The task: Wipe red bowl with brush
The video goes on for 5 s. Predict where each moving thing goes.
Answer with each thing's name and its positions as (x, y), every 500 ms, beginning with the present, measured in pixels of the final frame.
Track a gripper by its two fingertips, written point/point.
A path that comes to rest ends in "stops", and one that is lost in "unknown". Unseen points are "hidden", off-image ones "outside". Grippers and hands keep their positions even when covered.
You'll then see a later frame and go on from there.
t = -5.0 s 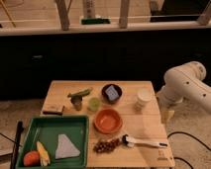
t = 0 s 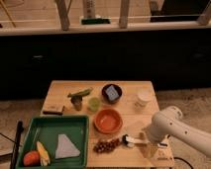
white dish brush with black bristles: (144, 142) (142, 140) (140, 138) (137, 136) (135, 134) (133, 132) (131, 130) (129, 128) (127, 126) (125, 124) (123, 122)
robot's right gripper: (150, 157)/(143, 132) (149, 156)/(143, 134) (147, 149)/(145, 142) (147, 143)/(146, 141) (145, 142)/(144, 139) (142, 139)/(141, 137) (139, 137)/(139, 134) (136, 134)/(135, 132) (133, 130)/(133, 128) (130, 127)/(129, 124) (125, 123)/(124, 121)

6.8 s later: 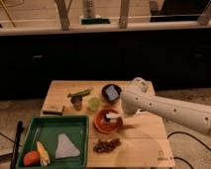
white dish brush with black bristles: (124, 115) (125, 116) (122, 115) (121, 118) (120, 121) (123, 120) (123, 114) (114, 114) (118, 118) (127, 118) (123, 112)
robot's right gripper: (126, 117)/(125, 114) (126, 117)/(125, 115) (124, 116)/(123, 114) (117, 115)/(116, 113) (116, 121)/(115, 119) (128, 122)/(127, 120) (127, 114)/(126, 112) (116, 114)/(115, 112) (119, 120)/(118, 118) (130, 120)/(129, 118) (125, 114)/(124, 112)

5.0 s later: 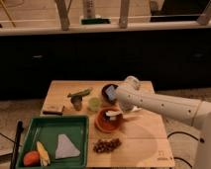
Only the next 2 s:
white dish brush with black bristles: (123, 112) (115, 115) stops
red bowl: (109, 120) (105, 123) stops
robot's right gripper: (125, 114)/(124, 112) (118, 117)/(117, 115) (124, 121)/(123, 119) (126, 116)/(125, 114) (118, 116)/(117, 114)

